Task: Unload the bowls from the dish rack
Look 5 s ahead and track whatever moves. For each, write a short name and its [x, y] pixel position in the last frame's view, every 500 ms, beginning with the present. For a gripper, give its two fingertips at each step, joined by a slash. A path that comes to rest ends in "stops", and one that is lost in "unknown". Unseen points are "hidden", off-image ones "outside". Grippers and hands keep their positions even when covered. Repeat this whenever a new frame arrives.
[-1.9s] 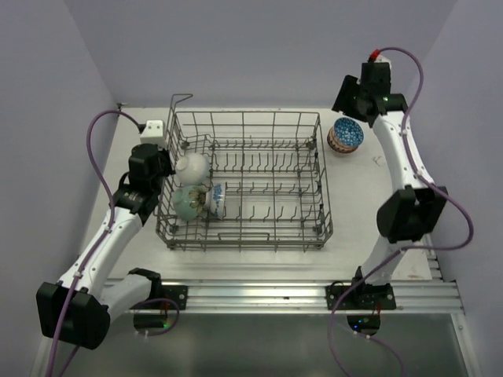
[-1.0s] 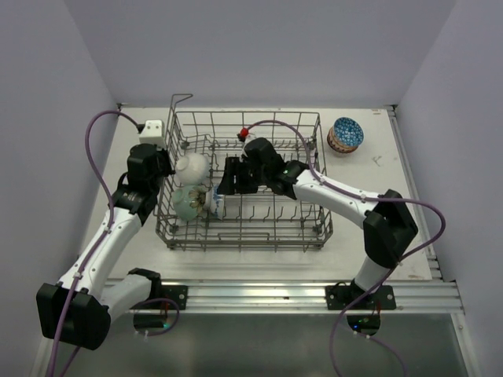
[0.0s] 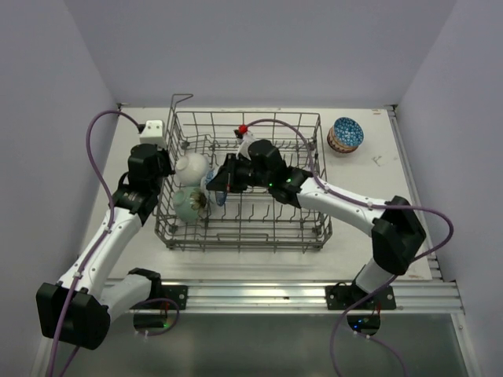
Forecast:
blue and white floral bowl: [214, 186] [275, 149] [361, 166] [358, 190] [353, 190] [349, 188] stops
robot's right gripper: [209, 186]/[210, 186] [268, 147]/[269, 147] [349, 159]/[350, 160] [342, 184]/[343, 184] [332, 187]/[345, 189] [334, 161]/[352, 166] [239, 170]/[257, 170] [186, 201]/[208, 198] [183, 198]/[206, 200] [181, 196]/[200, 201] [183, 197]/[191, 199]

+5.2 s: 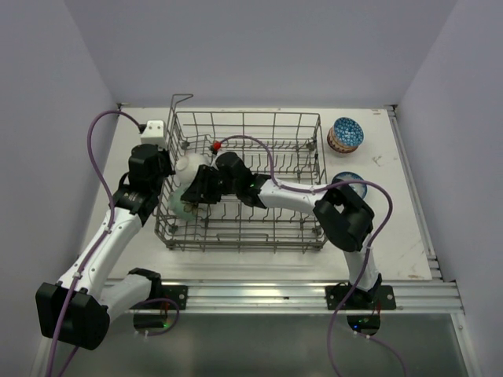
pale green bowl: [185, 203] [184, 205] [194, 190] [300, 168] [364, 185] [358, 187] [353, 187] stops
robot's right gripper: [182, 199]/[189, 201] [178, 204]/[179, 204] [186, 190]/[188, 191] [272, 143]/[274, 143] [346, 175]/[348, 176] [340, 183]/[343, 184] [337, 184]/[339, 185] [331, 176]/[344, 177] [333, 151]/[348, 153] [240, 150]/[254, 151] [203, 166]/[216, 171]

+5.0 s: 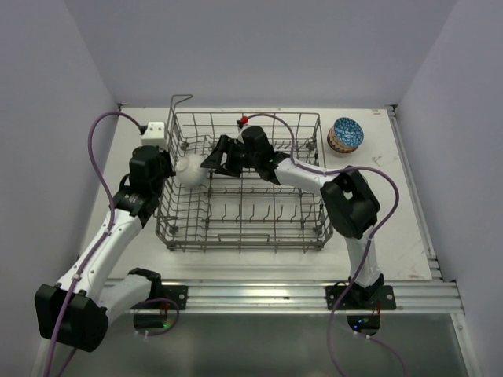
white bowl: [192, 170] [192, 170] [188, 170] [185, 172] [187, 172] [189, 166] [251, 149] [330, 152] [359, 178] [357, 181] [353, 182]
robot's right gripper: [202, 165]/[215, 171] [196, 162]/[208, 170] [197, 158]/[203, 164] [186, 168]/[190, 171] [185, 168]/[185, 168] [186, 164]/[186, 164] [216, 139]/[217, 140] [333, 146]/[335, 147] [344, 174]/[345, 174] [339, 176]/[341, 177] [334, 178]/[339, 178]

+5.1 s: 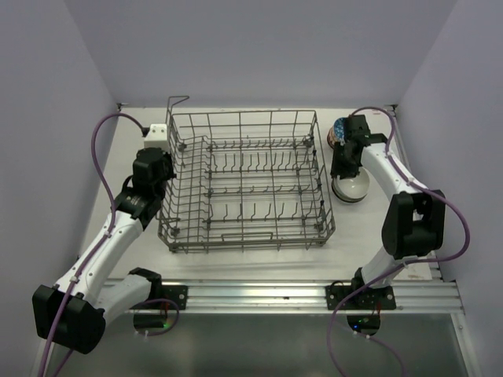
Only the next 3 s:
wire dish rack: [244, 180] [244, 180] [244, 178] [242, 172] [241, 167] stops
robot's left gripper: [162, 157]/[164, 157] [163, 157]/[164, 157] [163, 157]/[164, 157] [161, 145]/[163, 145] [138, 148]/[166, 144] [160, 153]/[190, 158] [158, 156]/[189, 160]
robot's right gripper: [333, 176]/[341, 178] [331, 175]/[343, 177] [333, 159]/[356, 164] [329, 162]/[352, 167] [327, 159]/[351, 164] [328, 161]/[357, 166] [328, 162]/[357, 168]

